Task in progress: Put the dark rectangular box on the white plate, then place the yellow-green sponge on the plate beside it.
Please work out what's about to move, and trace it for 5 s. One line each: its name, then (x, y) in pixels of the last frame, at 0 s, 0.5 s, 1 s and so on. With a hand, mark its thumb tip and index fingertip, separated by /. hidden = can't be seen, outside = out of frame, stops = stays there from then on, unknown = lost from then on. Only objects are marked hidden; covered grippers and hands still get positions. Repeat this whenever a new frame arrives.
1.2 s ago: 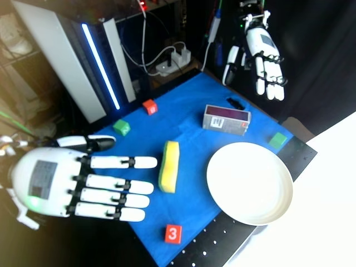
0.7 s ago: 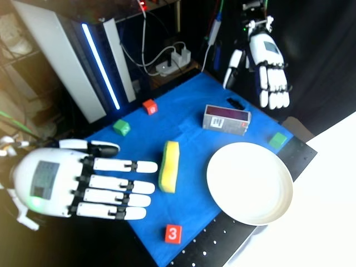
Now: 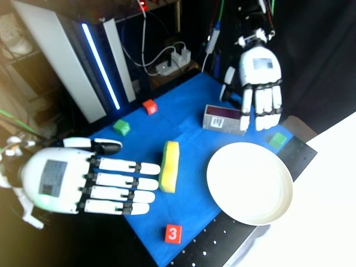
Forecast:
dark rectangular box: (226, 120) (228, 117) (229, 115) (236, 117) (258, 141) (268, 170) (256, 184) (249, 187) stops
left robot hand: (122, 146)/(160, 170) (121, 146)/(159, 170) (121, 146)/(159, 171) (122, 145)/(160, 170) (124, 146)/(162, 173) (130, 147)/(168, 172) (134, 145)/(175, 166) (134, 144)/(175, 165) (137, 139)/(180, 156) (145, 148)/(193, 166) (157, 161)/(195, 174)
right robot hand: (221, 101)/(243, 130) (221, 103)/(238, 126) (221, 106)/(234, 121) (228, 106)/(244, 122) (248, 127)/(270, 145) (262, 153)/(296, 178) (255, 151)/(307, 184) (240, 133)/(308, 165) (224, 100)/(272, 113) (213, 85)/(258, 89) (208, 76)/(254, 75)

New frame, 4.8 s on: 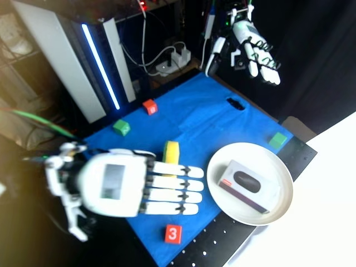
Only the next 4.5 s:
yellow-green sponge: (169, 167) (171, 168) (191, 162) (243, 145) (256, 165) (252, 179) stops
left robot hand: (155, 157)/(204, 174) (160, 168)/(181, 176) (179, 164)/(201, 173) (229, 149)/(255, 155) (243, 159)/(282, 174) (239, 157)/(303, 180) (240, 144)/(310, 165) (201, 132)/(254, 149) (150, 121)/(183, 133) (120, 115)/(140, 123)
right robot hand: (207, 76)/(254, 76) (210, 76)/(255, 74) (210, 76)/(255, 74) (209, 78)/(254, 78) (207, 79)/(252, 81) (206, 80)/(250, 81) (207, 79)/(253, 79) (206, 71)/(254, 66) (204, 61)/(255, 50) (203, 56)/(256, 41)

